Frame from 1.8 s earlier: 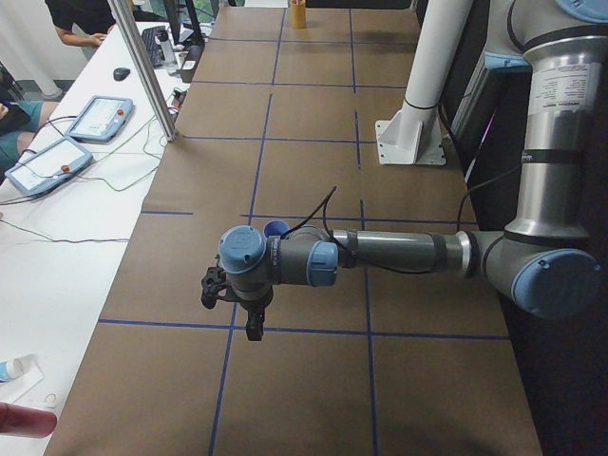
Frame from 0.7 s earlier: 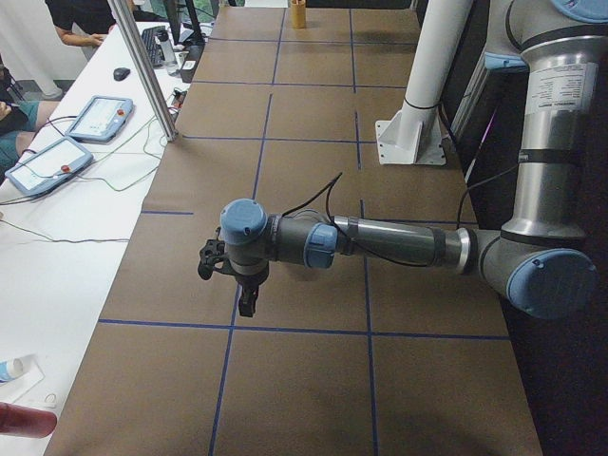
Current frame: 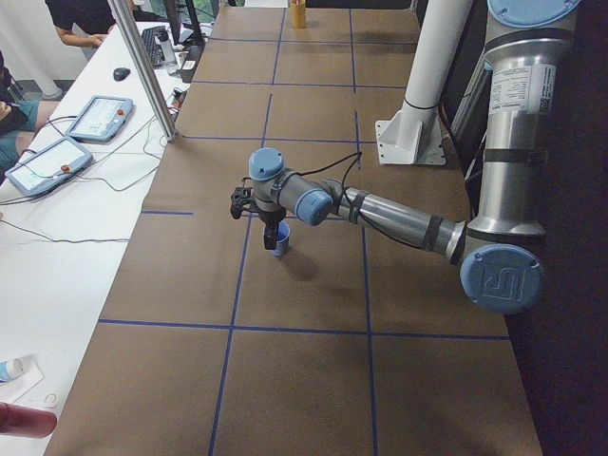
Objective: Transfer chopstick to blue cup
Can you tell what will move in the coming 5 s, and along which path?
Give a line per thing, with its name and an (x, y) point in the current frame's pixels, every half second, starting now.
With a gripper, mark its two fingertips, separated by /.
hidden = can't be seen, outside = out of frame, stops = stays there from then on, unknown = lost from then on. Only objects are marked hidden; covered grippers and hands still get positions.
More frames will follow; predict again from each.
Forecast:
blue cup: (277, 237) (277, 237) (277, 237) (272, 211) (267, 186) (266, 161) (279, 141) (289, 126) (291, 131) stops
robot's left gripper: (273, 247)/(277, 222) (273, 251)/(277, 227) (274, 255)/(277, 231) (277, 251)/(278, 240) (274, 228)/(274, 227) (266, 159)/(266, 158) (288, 124)/(288, 124) (292, 131)/(292, 130) (293, 135)/(293, 128) (280, 135)/(279, 117) (262, 133)/(262, 114)

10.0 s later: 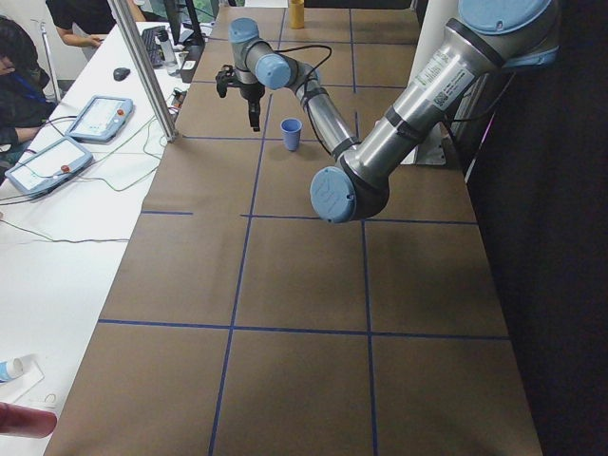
pink chopstick: hidden hidden hidden hidden (262, 8) (266, 43) (271, 77) (277, 93) (280, 108) (281, 119) (280, 123)
robot's left gripper: (258, 131)/(259, 113) (261, 136)/(262, 117) (249, 160)/(255, 139) (231, 196)/(244, 175) (225, 221)/(240, 198) (225, 232)/(240, 209) (228, 246)/(244, 222) (229, 252)/(245, 228) stops
robot's right gripper: outside outside outside outside outside (256, 28)/(256, 27) (257, 51)/(257, 50) (267, 68)/(267, 67) (272, 83)/(273, 82) (273, 88)/(274, 80) (274, 69)/(277, 55)

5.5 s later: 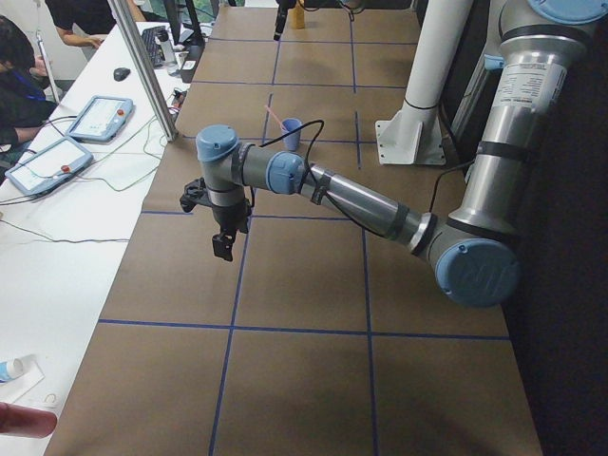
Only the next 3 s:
robot's left gripper: (230, 264)/(244, 238) (236, 291)/(249, 262) (242, 302)/(255, 273) (257, 314)/(267, 283) (259, 327)/(268, 294) (267, 337)/(273, 303) (268, 340)/(273, 305)
robot's right gripper: (278, 26)/(278, 14) (286, 10)/(284, 0) (296, 12)/(294, 4) (300, 11)/(299, 5) (302, 3)/outside (306, 4)/outside (306, 5)/outside

